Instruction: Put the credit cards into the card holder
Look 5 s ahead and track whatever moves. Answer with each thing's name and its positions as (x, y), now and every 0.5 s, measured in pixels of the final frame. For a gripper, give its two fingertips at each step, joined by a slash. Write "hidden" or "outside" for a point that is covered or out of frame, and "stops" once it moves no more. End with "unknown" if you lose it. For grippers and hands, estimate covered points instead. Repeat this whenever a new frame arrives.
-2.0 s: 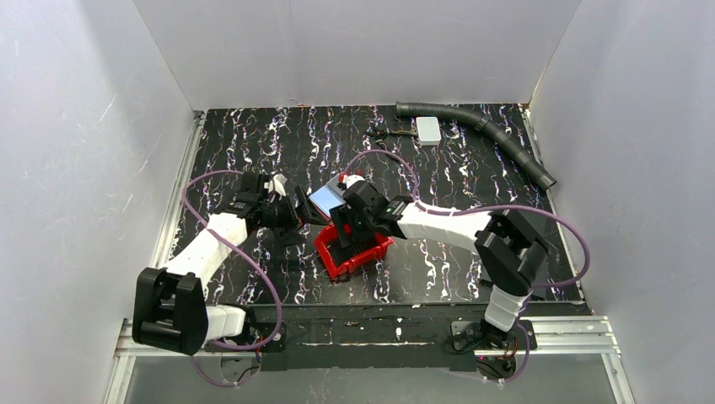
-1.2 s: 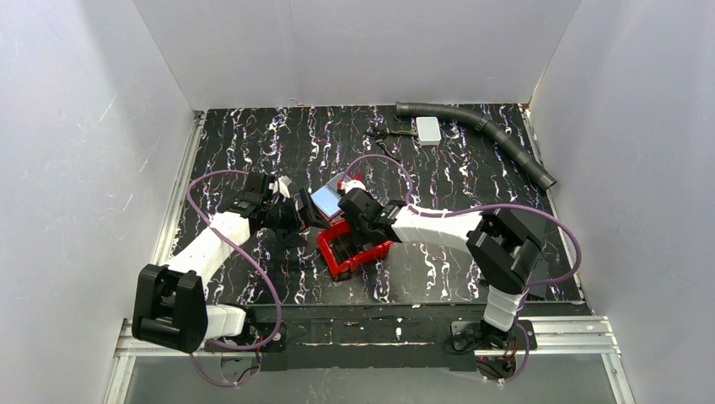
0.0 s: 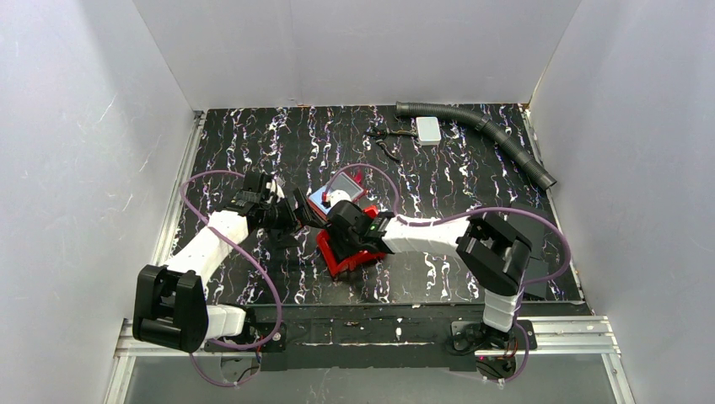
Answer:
robot's left gripper: (302, 242)/(324, 227) (300, 240)/(322, 225) (299, 241)/(322, 225) (293, 241)/(316, 223) (297, 243)/(319, 225) (311, 248)/(329, 234) (319, 251)/(332, 241) stops
robot's right gripper: (338, 248)/(353, 240) (346, 246)/(346, 246) (340, 245)/(358, 235) (341, 243)/(349, 238) (354, 236)/(358, 233) (355, 235)/(370, 225) (364, 233)/(370, 229) (367, 225)/(371, 222) (361, 229)/(370, 223) (364, 232)/(371, 226) (374, 228)/(377, 225)

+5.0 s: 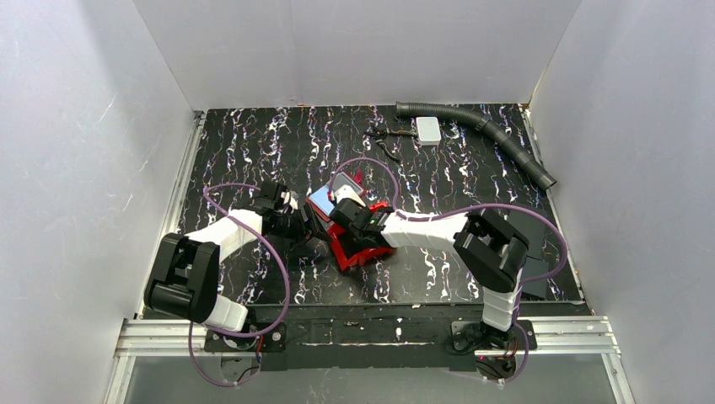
red plastic bin: (362, 237) (365, 234) (366, 234) (366, 234) (375, 231) (380, 228) (386, 226) (388, 225) stops
black credit card: hidden hidden hidden hidden hidden hidden hidden hidden (392, 226) (389, 214) (387, 201)
robot's left gripper: (317, 253)/(332, 242) (317, 253)/(332, 242) (317, 253)/(332, 242) (318, 254)/(335, 242) (319, 255)/(336, 243) (329, 253)/(348, 240) (345, 246)/(361, 234) (345, 246)/(361, 234) (345, 246)/(361, 234) (343, 247)/(360, 235) (338, 223)/(359, 211)
robot's right gripper: (369, 230)/(373, 227) (376, 225)/(380, 223) (380, 224)/(383, 221) (373, 231)/(382, 225) (386, 224)/(386, 224) (395, 213)/(395, 213) (399, 213)/(399, 213) (406, 211)/(406, 211) (412, 212)/(414, 212) (414, 216)/(414, 215) (397, 197)/(397, 197)

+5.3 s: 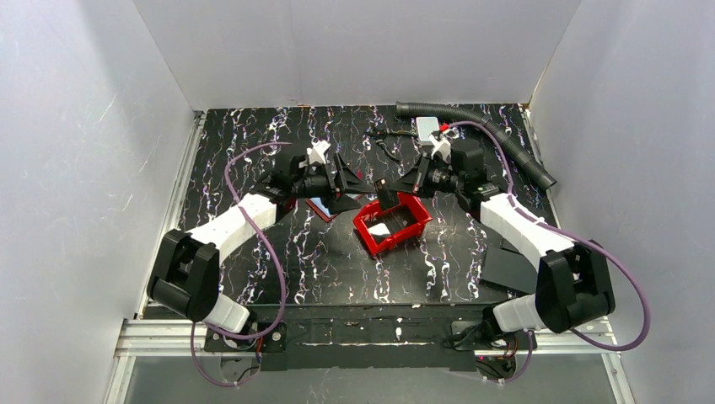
robot's left gripper: (362, 204)/(372, 192) (377, 198)/(380, 194) (387, 195)/(387, 195) (389, 197)/(389, 197) (390, 197)/(390, 197) (391, 191)/(391, 191) (392, 189)/(392, 189) (400, 193)/(400, 193) (391, 184)/(391, 184) stops
robot's right gripper: (390, 185)/(390, 185) (389, 184)/(389, 184) (401, 186)/(405, 193) (402, 196)/(405, 199) (403, 198)/(405, 200) (399, 193)/(401, 200) (399, 187)/(401, 199) (399, 191)/(402, 204) (416, 183)/(414, 192) (416, 174)/(415, 179) (414, 175)/(413, 177)

